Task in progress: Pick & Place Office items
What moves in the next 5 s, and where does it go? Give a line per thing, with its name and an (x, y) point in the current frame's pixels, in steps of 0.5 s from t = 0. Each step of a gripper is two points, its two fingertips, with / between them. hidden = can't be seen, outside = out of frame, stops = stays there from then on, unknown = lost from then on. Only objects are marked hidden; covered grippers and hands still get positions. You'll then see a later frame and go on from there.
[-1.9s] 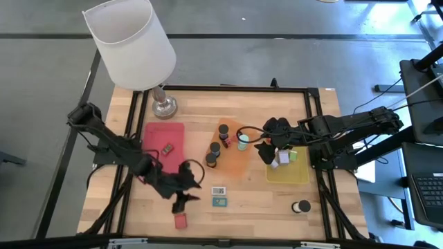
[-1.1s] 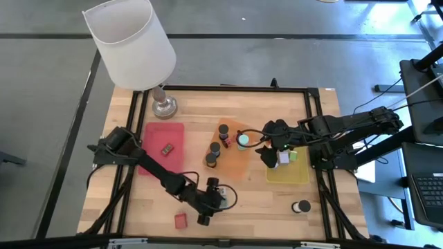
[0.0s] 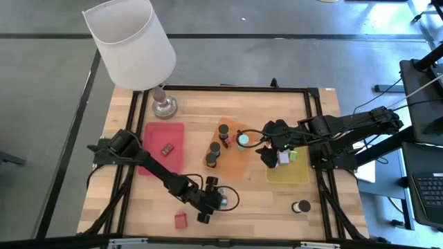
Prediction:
teal eraser: (219, 202) (220, 198) (221, 195) (193, 173) (170, 155) (166, 151) (169, 155) (171, 157) stops
robot's left gripper: (222, 197)/(220, 207) (220, 192)/(219, 201) (222, 195)/(222, 198) (194, 171)/(194, 174) (168, 150)/(170, 152) (165, 151)/(167, 152) (169, 154)/(171, 156) (169, 155)/(172, 158) (179, 158)/(183, 164) (205, 171)/(207, 180) (221, 184)/(222, 197)

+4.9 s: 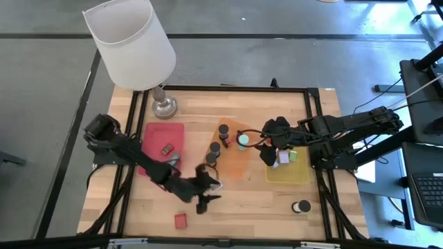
white eraser with barcode: (216, 186) (216, 186) (216, 186) (217, 188) (209, 178) (174, 159) (161, 156) (158, 160) (157, 162) hidden (157, 162)
robot's left gripper: (220, 184)/(221, 196) (216, 185)/(219, 197) (212, 182)/(216, 192) (213, 186)/(216, 192) (211, 179)/(213, 186) (164, 150)/(169, 155) (155, 158)/(161, 162) (152, 160)/(158, 164) (151, 160)/(159, 165) (167, 165)/(173, 171) (179, 179)/(186, 181)

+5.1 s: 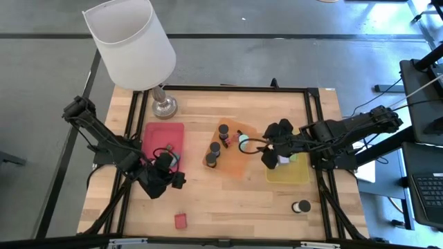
small red box: (181, 221) (181, 221) (181, 221) (181, 221) (181, 221) (181, 221) (181, 221) (181, 221) (181, 221) (183, 219) (194, 206)
robot's left gripper: (179, 180)/(186, 181) (180, 179)/(187, 181) (190, 175)/(196, 175) (191, 182)/(197, 181) (184, 205)/(193, 201) (179, 214)/(189, 209) (171, 219)/(188, 213) (172, 223)/(191, 218) (174, 222)/(189, 218) (177, 221)/(187, 220) (187, 213)/(197, 211)

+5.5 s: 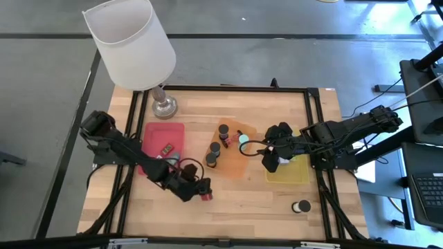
small red box: (206, 194) (217, 189) (228, 184) (233, 161) (226, 129) (224, 117) (229, 115) (231, 114) (231, 115) (246, 122) (262, 129)
robot's left gripper: (204, 193)/(211, 192) (219, 176)/(224, 180) (231, 179)/(231, 188) (234, 156)/(236, 163) (225, 125)/(228, 125) (224, 115)/(225, 113) (230, 111)/(229, 109) (232, 112)/(231, 110) (233, 113)/(231, 112) (234, 114)/(231, 111) (239, 125)/(239, 124)
robot's right gripper: (257, 151)/(262, 143) (257, 151)/(261, 143) (257, 151)/(261, 143) (254, 151)/(259, 143) (245, 144)/(249, 136) (239, 131)/(244, 118) (235, 126)/(242, 108) (226, 123)/(233, 107) (229, 117)/(232, 111) (231, 118)/(234, 112) (274, 133)/(275, 127)

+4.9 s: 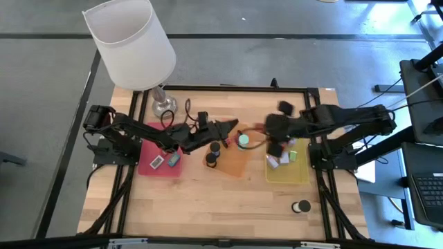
small red box: (262, 129) hidden (284, 152) (283, 156) hidden hidden hidden (282, 160) stops
robot's left gripper: (238, 121)/(238, 120) (239, 126)/(240, 125) (239, 126)/(240, 125) (239, 125)/(240, 125) (239, 125)/(240, 125) (239, 126)/(240, 126) (239, 126)/(240, 125) (240, 127)/(241, 127) (241, 129)/(241, 129) (242, 132)/(242, 133) (242, 134)/(242, 135)
robot's right gripper: (262, 132)/(263, 126) (287, 143)/(290, 138) (285, 152)/(287, 146) (285, 153)/(286, 148) (285, 153)/(286, 148) (284, 160)/(287, 152) (278, 168)/(282, 156) (296, 198)/(298, 186) (296, 202)/(307, 193) (295, 207)/(309, 197) (296, 211)/(309, 201)

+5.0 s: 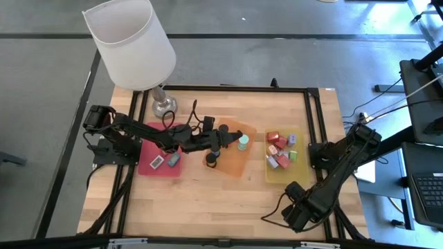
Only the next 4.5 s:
white bottle with black cap: hidden hidden (281, 195) (253, 167) (232, 154) (236, 154) (238, 154) stops
robot's left gripper: (242, 134)/(242, 135) (243, 137)/(242, 137) (232, 129)/(219, 130) (230, 136)/(217, 132) (230, 137)/(217, 133) (222, 143)/(206, 140) (208, 151)/(188, 151) stops
robot's right gripper: (296, 211)/(309, 201) (301, 211)/(309, 204) (284, 200)/(293, 193) (259, 169)/(266, 161) (236, 155)/(242, 147) (237, 154)/(241, 145) (242, 155)/(246, 146) (241, 156)/(244, 147) (241, 158)/(244, 147) (244, 154)/(247, 141)

